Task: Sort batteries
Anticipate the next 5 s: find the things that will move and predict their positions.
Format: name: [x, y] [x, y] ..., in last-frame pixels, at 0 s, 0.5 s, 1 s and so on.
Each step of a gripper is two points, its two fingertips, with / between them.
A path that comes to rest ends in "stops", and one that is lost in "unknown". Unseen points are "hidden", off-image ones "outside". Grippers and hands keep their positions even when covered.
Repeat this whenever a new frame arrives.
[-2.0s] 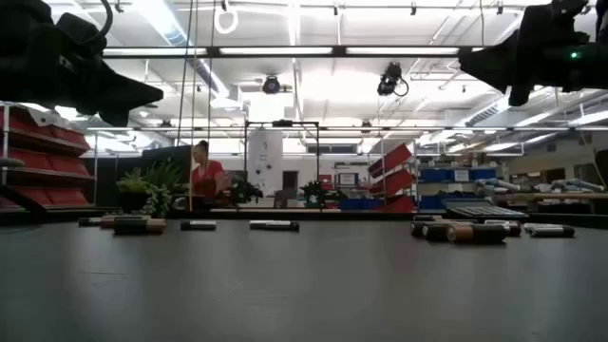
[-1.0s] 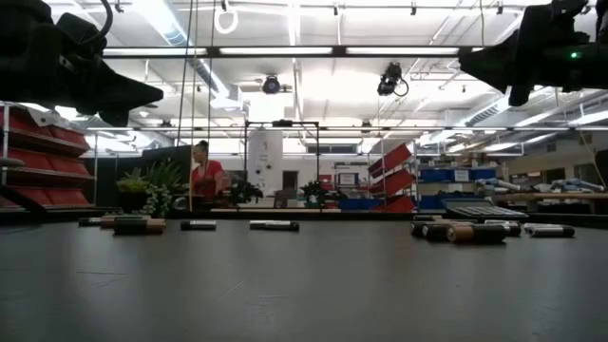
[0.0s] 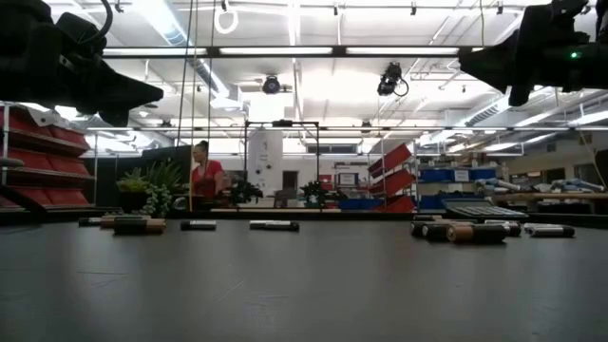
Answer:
black and copper battery: [427, 219] [427, 219] [427, 219] [427, 219] [427, 219] [427, 219] [427, 219] [427, 219] [427, 219] [426, 219] [380, 184]
left gripper: [163, 95]/[161, 92] [163, 53]/[161, 55] [163, 44]/[161, 47] [166, 56]/[164, 58] [166, 58]/[164, 61] [164, 58]/[162, 62] [172, 69]/[170, 74] [177, 75]/[175, 78] [181, 71]/[179, 75] [188, 60]/[186, 65] [220, 88]/[216, 97]
right gripper: [458, 58]/[460, 66] [458, 58]/[460, 66] [465, 38]/[467, 49] [471, 24]/[470, 37] [443, 58]/[444, 66] [408, 105]/[411, 106] [420, 182]/[425, 182] [430, 211]/[435, 209] [430, 221]/[436, 219] [427, 220]/[432, 219] [384, 188]/[388, 187]

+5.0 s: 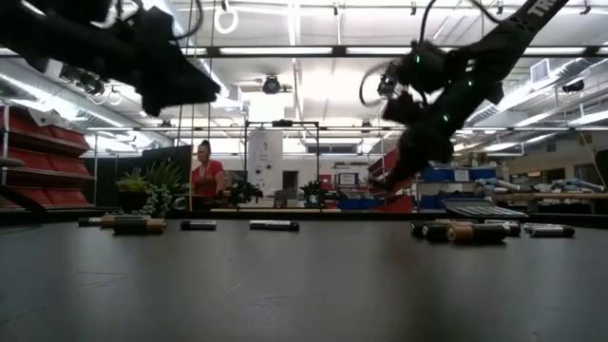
black and copper battery: [380, 184] [328, 116] [330, 114] [338, 129] [339, 130] [335, 123] [245, 109] [155, 94] [101, 85] hidden hidden
left gripper: [220, 88]/[216, 97] [275, 115]/[269, 128] [330, 119]/[319, 131] [335, 117]/[330, 126] [335, 115]/[331, 124] [336, 114]/[331, 123] [243, 108]/[247, 113] [149, 102]/[163, 103] [93, 99]/[112, 97] outside [118, 131]/[123, 130]
right gripper: [384, 188]/[388, 187] [333, 119]/[335, 122] [333, 118]/[335, 122] [338, 130]/[342, 134] [339, 130]/[343, 135] [336, 123]/[340, 129] [342, 120]/[346, 126] [348, 117]/[351, 123] [351, 112]/[354, 117] [351, 115]/[354, 119] [356, 134]/[358, 138]

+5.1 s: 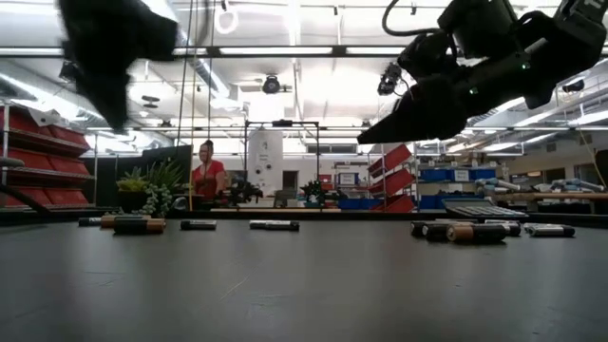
left gripper: [118, 131]/[123, 130] [155, 188]/[163, 186] [158, 186]/[166, 184] [140, 211]/[152, 208] [137, 228]/[146, 223] [140, 230]/[147, 226] outside outside outside outside [54, 173]/[61, 171]
right gripper: [357, 138]/[359, 142] [348, 101]/[350, 107] [348, 76]/[350, 84] [339, 84]/[339, 90] [335, 94]/[335, 100] [334, 104]/[335, 110] [334, 108]/[335, 114] stops

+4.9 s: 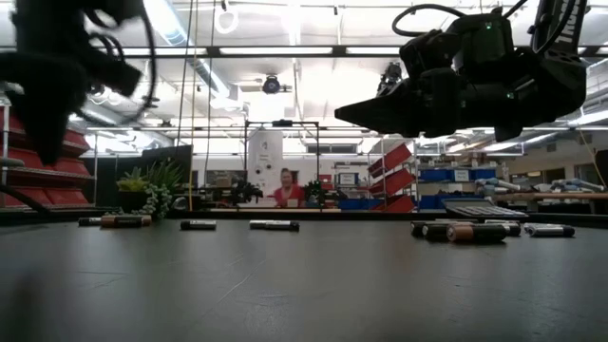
left gripper: [46, 165]/[52, 163] [89, 202]/[94, 200] [98, 208]/[105, 207] [91, 207]/[116, 206] [84, 208]/[119, 207] [80, 212]/[115, 211] [76, 217]/[108, 216] [74, 221]/[102, 221] [75, 222]/[97, 225] [77, 217]/[97, 221] [83, 212]/[101, 216]
right gripper: [334, 111]/[335, 117] [335, 118]/[336, 123] [335, 117]/[336, 122] [336, 112]/[338, 118] [346, 101]/[338, 106] [351, 91]/[339, 97] [354, 82]/[340, 89] [358, 73]/[343, 81] [362, 65]/[345, 74] stops

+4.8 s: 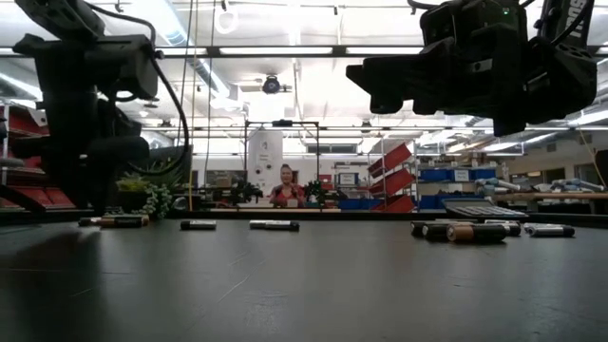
black and silver battery: [92, 221] [92, 221] [92, 222] [96, 213] [108, 190] [110, 131] hidden hidden hidden hidden hidden
left gripper: [79, 211]/[100, 216] [89, 215]/[103, 216] [87, 221]/[99, 221] [90, 215]/[100, 215] [103, 191]/[112, 191] [105, 134]/[115, 134] outside outside [85, 120]/[93, 118] [135, 150]/[142, 148] [219, 200]/[224, 198]
right gripper: [364, 63]/[346, 72] [366, 60]/[347, 69] [367, 59]/[348, 69] [365, 62]/[347, 72] [363, 68]/[345, 78] [355, 90]/[341, 98] [353, 91]/[340, 99] [355, 79]/[341, 88] [348, 110]/[338, 116] [347, 137]/[343, 140] [351, 157]/[351, 161]

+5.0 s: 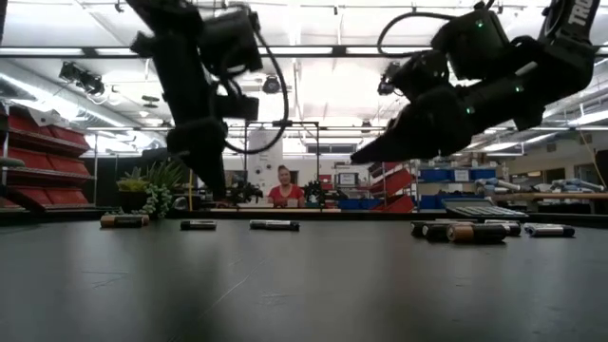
black and silver battery: [199, 225] [199, 225] [199, 225] [199, 225] [192, 200] [109, 137] hidden hidden hidden hidden hidden
left gripper: [219, 200]/[224, 198] [205, 214]/[211, 211] [191, 228]/[198, 224] [190, 231]/[196, 227] [181, 206]/[187, 202] [91, 142]/[104, 139] outside outside outside outside outside
right gripper: [351, 157]/[351, 161] [350, 151]/[351, 155] [348, 145]/[350, 148] [346, 139]/[348, 143] [345, 136]/[347, 141] [340, 107]/[342, 111] [336, 84]/[338, 88] [343, 83]/[345, 87] [351, 82]/[352, 86] [347, 68]/[348, 72] [343, 101]/[345, 107]

